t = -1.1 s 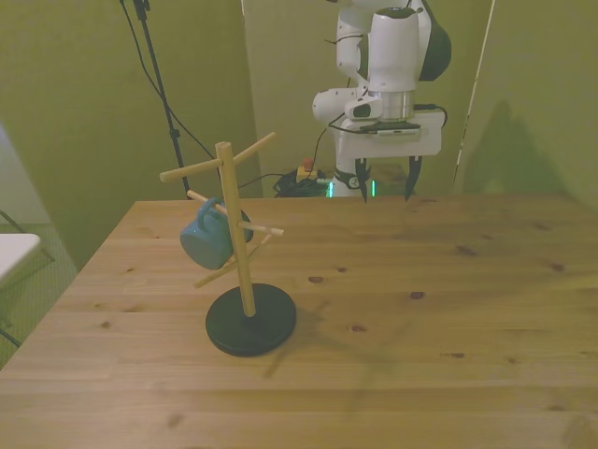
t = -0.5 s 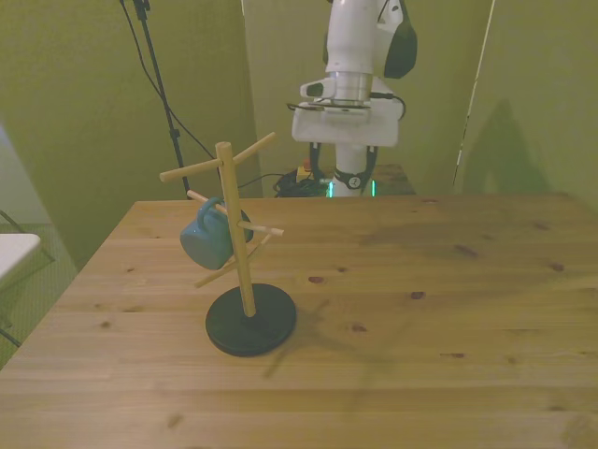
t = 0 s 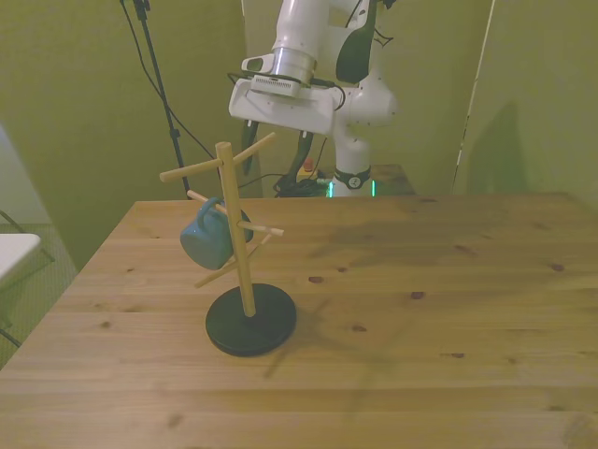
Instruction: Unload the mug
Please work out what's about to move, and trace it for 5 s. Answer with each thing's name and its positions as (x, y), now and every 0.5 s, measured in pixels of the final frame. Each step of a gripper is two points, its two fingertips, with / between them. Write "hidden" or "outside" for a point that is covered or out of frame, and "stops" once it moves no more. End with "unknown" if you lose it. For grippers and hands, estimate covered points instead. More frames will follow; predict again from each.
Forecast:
blue mug: (216, 234) (216, 234) (216, 234) (216, 234) (216, 234) (216, 234) (216, 234) (217, 233) (221, 230) (228, 220) (228, 205)
gripper: (254, 166)/(293, 175) (224, 179)/(262, 190) (200, 195)/(236, 209) (189, 197)/(224, 214) (181, 215)/(215, 234) (176, 224)/(210, 243) (185, 228)/(206, 240) (201, 236)/(208, 239) (205, 233)/(205, 233) (211, 219)/(211, 219) (204, 204)/(204, 204)

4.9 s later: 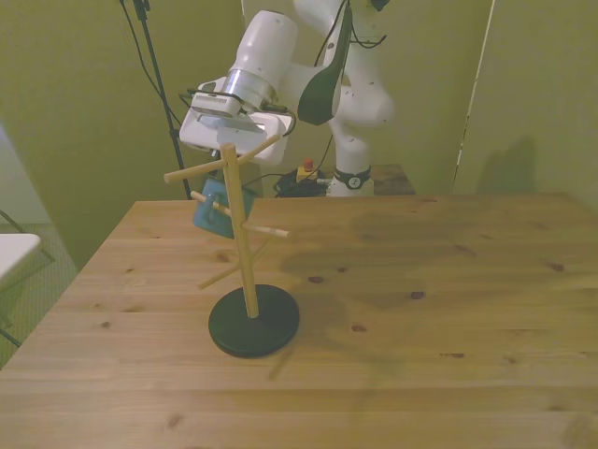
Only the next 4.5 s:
blue mug: (223, 208) (249, 197) (275, 186) (305, 186) (351, 231) (389, 269) (391, 279) (393, 288) (394, 294) (394, 294)
gripper: (205, 207)/(205, 207) (185, 191)/(185, 191) (196, 180)/(196, 180) (286, 185)/(286, 185) (352, 229)/(352, 229) (368, 275)/(368, 275) (372, 293)/(372, 293) (371, 295)/(371, 295) (365, 295)/(373, 296) (354, 277)/(384, 279)

